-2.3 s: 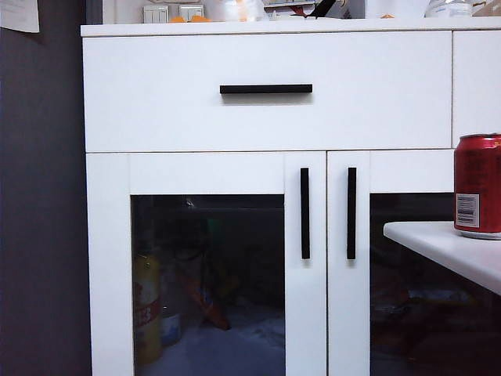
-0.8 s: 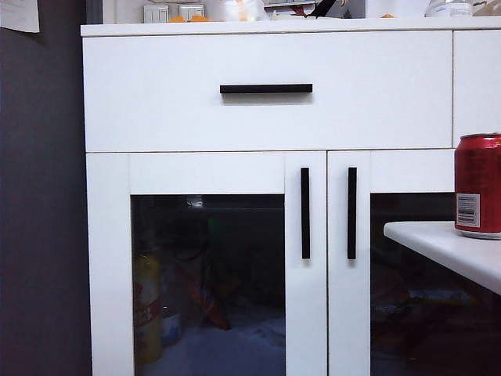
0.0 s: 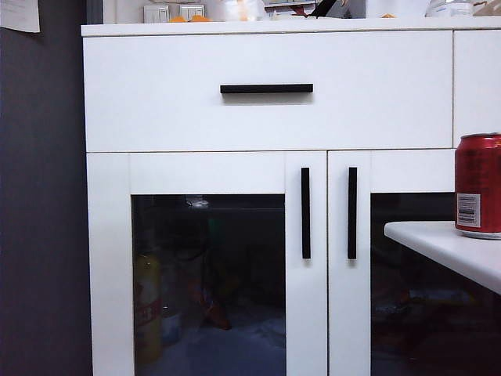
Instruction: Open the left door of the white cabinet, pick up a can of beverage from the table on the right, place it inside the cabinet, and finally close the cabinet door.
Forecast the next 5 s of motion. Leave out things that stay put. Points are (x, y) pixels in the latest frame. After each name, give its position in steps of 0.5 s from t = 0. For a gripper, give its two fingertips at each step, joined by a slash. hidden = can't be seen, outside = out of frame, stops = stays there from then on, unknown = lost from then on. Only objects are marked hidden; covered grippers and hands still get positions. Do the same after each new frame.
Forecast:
robot's left gripper: outside (140, 26)/outside (219, 83)/(268, 58) (253, 169)/(302, 154) (291, 188)/(343, 177) (294, 193)/(345, 184) (289, 188)/(338, 180) (298, 191)/(336, 184) (309, 187)/(314, 187) stops

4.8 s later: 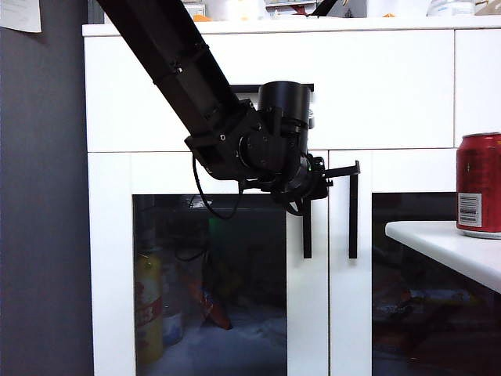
robot's left gripper: (309, 187)/(313, 187) (309, 188)/(313, 187) (310, 188)/(314, 187) (311, 188)/(315, 188) (310, 192)/(314, 191) (320, 189)/(324, 188) (323, 193)/(327, 193) (322, 197)/(326, 196) (301, 199)/(306, 199) (285, 197)/(290, 196) (284, 197)/(290, 196)
robot's right gripper: outside (390, 5)/(444, 33) (357, 32)/(407, 63) (357, 32)/(407, 63) (357, 32)/(406, 63) (360, 33)/(410, 64) outside/(423, 27) outside/(424, 30) (367, 17)/(418, 49) (351, 132)/(362, 137) (314, 157)/(314, 157)

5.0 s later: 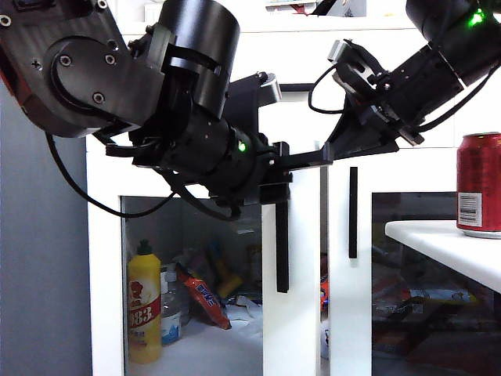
white cabinet door with glass panel: (206, 261) (205, 261) (205, 261) (202, 261) (198, 260) (180, 259) (137, 255) (50, 251) (48, 251) (52, 251) (52, 251)
robot's left gripper: (284, 197)/(290, 196) (284, 197)/(289, 196) (284, 197)/(289, 197) (279, 210)/(296, 209) (259, 230)/(326, 228) (195, 103)/(262, 75) (101, 23)/outside outside outside outside (252, 71)/(318, 6)
robot's right gripper: (313, 157)/(314, 157) (311, 156)/(312, 157) (307, 146)/(307, 146) (299, 166)/(299, 167) (288, 169)/(289, 169) (279, 168)/(280, 168) (171, 152)/(172, 154) (57, 107)/(58, 108) (128, 78)/(130, 80) outside outside

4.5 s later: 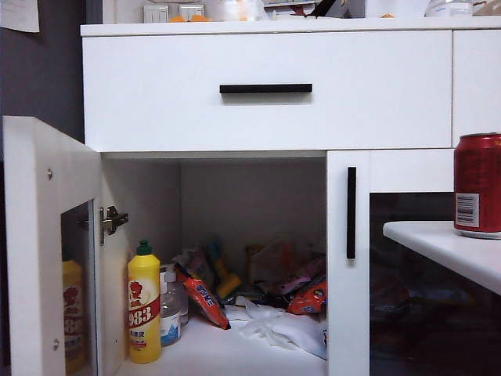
red beverage can: (481, 186) (481, 186) (481, 186) (481, 186) (481, 186) (484, 186) (414, 121) (306, 74) (229, 187) (214, 206) (212, 218)
robot's left gripper: outside (252, 71)/(318, 6) (254, 63)/(319, 4) (248, 79)/(312, 26) (245, 86)/(309, 36) (243, 89)/(307, 39) (220, 38)/outside outside outside outside outside
robot's right gripper: outside outside (492, 138)/outside (458, 172)/outside (442, 186)/outside (457, 181)/outside (396, 132)/(437, 134) (272, 30)/(309, 42) (200, 177)/(236, 178) (160, 191)/(195, 194) (188, 212)/(222, 210)

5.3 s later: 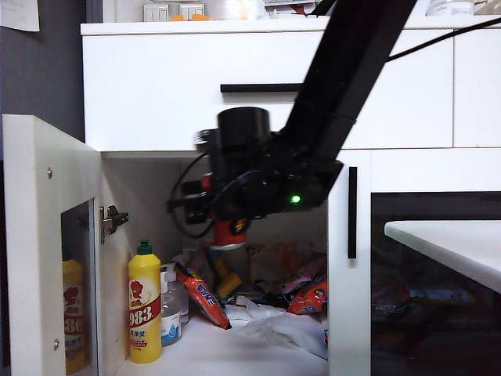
red beverage can: (224, 211) (225, 204) (200, 233) (206, 245) (202, 250) (202, 249) (203, 248) (211, 246) (231, 303) (247, 333) (252, 333)
robot's right gripper: (202, 203)/(235, 200) (208, 195)/(240, 196) (179, 217)/(210, 218) (188, 242)/(218, 241) (186, 239)/(216, 236) (185, 240)/(216, 237) (186, 236)/(216, 235) (195, 235)/(224, 235) (188, 231)/(234, 231) (185, 221)/(228, 222) (167, 222)/(212, 221)

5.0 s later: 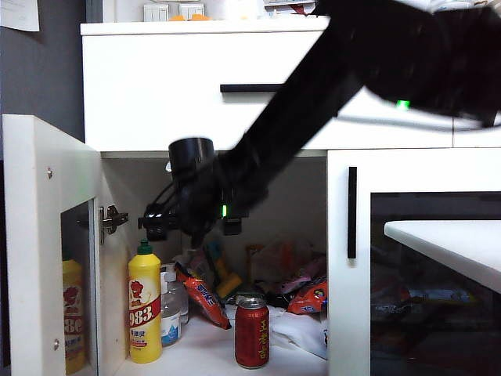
white cabinet door with glass panel: (52, 251) (52, 251) (52, 251) (52, 251) (52, 251) (52, 251) (52, 251) (52, 251) (52, 251) (61, 251) (155, 255)
robot's left gripper: outside outside outside outside outside outside outside outside outside (3, 132)/(4, 131) (139, 154)/(140, 153)
robot's right gripper: (167, 223)/(212, 222) (134, 251)/(186, 241) (160, 312)/(221, 294) (191, 56)/(253, 61) outside outside outside outside outside outside outside

